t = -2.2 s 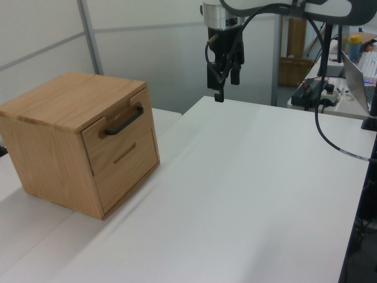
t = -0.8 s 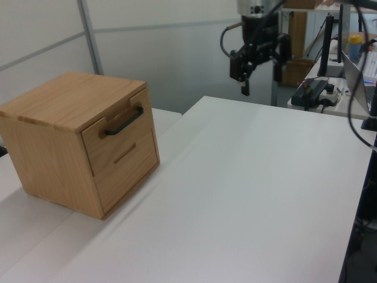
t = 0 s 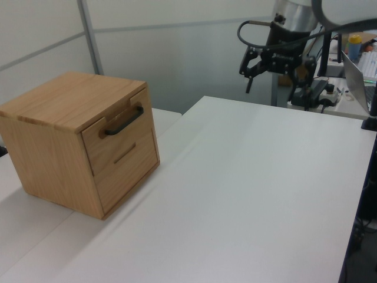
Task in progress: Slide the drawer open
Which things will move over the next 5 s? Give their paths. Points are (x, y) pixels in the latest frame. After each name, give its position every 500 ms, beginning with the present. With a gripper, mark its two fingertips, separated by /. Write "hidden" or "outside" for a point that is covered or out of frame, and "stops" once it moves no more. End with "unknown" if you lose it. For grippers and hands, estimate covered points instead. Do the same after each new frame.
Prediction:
wooden drawer with black handle: (115, 128) (115, 128) (115, 128) (115, 128) (115, 128) (115, 128) (115, 128) (121, 130) (136, 136) (152, 141) (154, 142)
gripper: (285, 99)/(247, 91) (240, 111)/(213, 90) (190, 125)/(170, 101) (161, 129)/(144, 105) (144, 133)/(126, 110) (134, 134)/(122, 120) (128, 126)/(125, 122) (135, 128)/(131, 124) (164, 144)/(159, 142) (194, 145)/(189, 144) (198, 136)/(192, 135)

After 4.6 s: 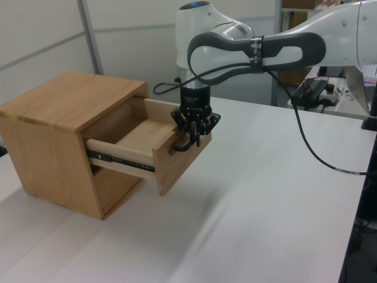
gripper: (199, 145)/(194, 144) (199, 128)/(189, 126) (213, 100)/(184, 98) (237, 87)/(211, 98) (242, 84)/(224, 98) (245, 81)/(227, 96) stops

